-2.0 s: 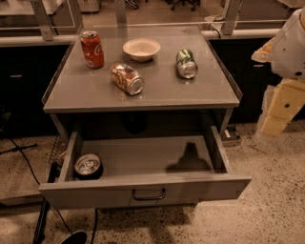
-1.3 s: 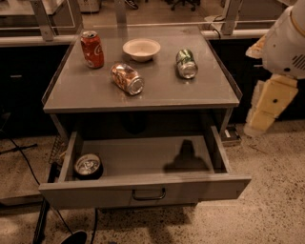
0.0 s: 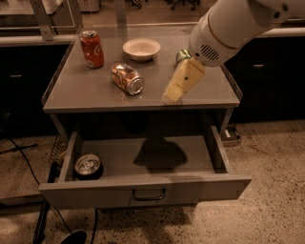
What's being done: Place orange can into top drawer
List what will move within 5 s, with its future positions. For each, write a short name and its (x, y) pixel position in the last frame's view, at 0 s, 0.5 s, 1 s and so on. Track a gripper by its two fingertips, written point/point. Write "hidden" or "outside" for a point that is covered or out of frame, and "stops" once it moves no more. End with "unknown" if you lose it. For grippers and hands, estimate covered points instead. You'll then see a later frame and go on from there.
robot gripper: (168, 100)/(194, 37) (167, 97)/(194, 35) (164, 95)/(193, 36) (147, 94)/(176, 42) (127, 93)/(156, 46) (114, 92)/(145, 47) (106, 94)/(137, 51) (105, 97)/(136, 56) (107, 98)/(137, 61) (112, 98)/(137, 66) (118, 93)/(133, 74)

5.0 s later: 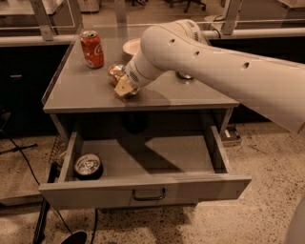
orange can: (124, 81) (125, 79) (128, 73) (135, 66) (143, 59) (145, 65) (155, 75) (171, 85) (186, 95) (184, 100) (182, 105)
robot gripper: (118, 93)/(133, 74) (119, 91)/(134, 74) (124, 87)/(138, 68) (135, 80)/(148, 59) (146, 72)/(157, 49) (148, 78)/(158, 54) (159, 88)/(164, 64) (175, 98)/(179, 73) (191, 108)/(193, 82) (189, 113)/(191, 87) (188, 118)/(189, 91)

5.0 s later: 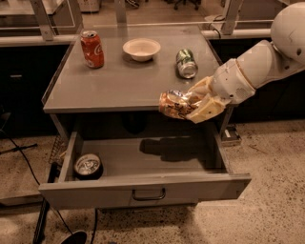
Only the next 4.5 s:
orange can: (182, 105) (179, 119) (177, 134) (175, 139) (172, 143) (167, 147) (163, 152) (160, 154) (157, 155) (154, 157)
robot gripper: (188, 118)/(189, 91) (184, 132)/(183, 105) (183, 147)/(180, 122) (181, 152)/(178, 126) (178, 156)/(174, 131) (173, 160)/(170, 135) (168, 163)/(165, 139) (165, 165)/(162, 141) (162, 166)/(159, 143) (160, 167)/(157, 144)

